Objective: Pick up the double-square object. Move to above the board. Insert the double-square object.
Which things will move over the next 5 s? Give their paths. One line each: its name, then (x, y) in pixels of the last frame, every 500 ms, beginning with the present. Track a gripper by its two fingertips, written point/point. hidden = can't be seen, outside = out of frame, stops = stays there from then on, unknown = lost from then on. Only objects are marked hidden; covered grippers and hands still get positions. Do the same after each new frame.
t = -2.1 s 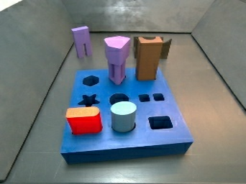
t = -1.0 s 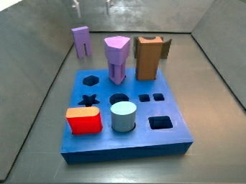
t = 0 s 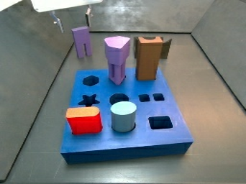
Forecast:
purple double-square block: (82, 41) (82, 41) (81, 41) (80, 41) (80, 40) (88, 26) (94, 9) hidden hidden hidden hidden
gripper: (89, 27)/(65, 32) (89, 31)/(67, 37) (87, 36)/(74, 39) (85, 36)/(75, 38) (84, 34)/(74, 36) (93, 21)/(83, 24) outside/(89, 1) outside outside outside outside

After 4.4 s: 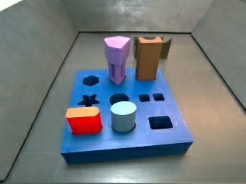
purple double-square block: hidden hidden hidden hidden hidden hidden (143, 5) (151, 17) (158, 42) (167, 65) (163, 72)
gripper: outside outside outside outside outside outside outside outside (169, 36)/(149, 37) (178, 58)/(159, 60) (173, 65)/(155, 67)

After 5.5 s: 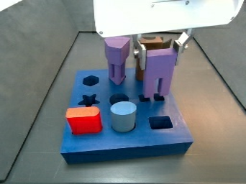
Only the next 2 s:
purple double-square block: (159, 72) (157, 73) (156, 75) (156, 76) (156, 83)
gripper: (169, 65)/(150, 67) (167, 66)/(148, 68) (165, 69)/(147, 71) (165, 70)/(147, 72) (167, 76)/(149, 78)

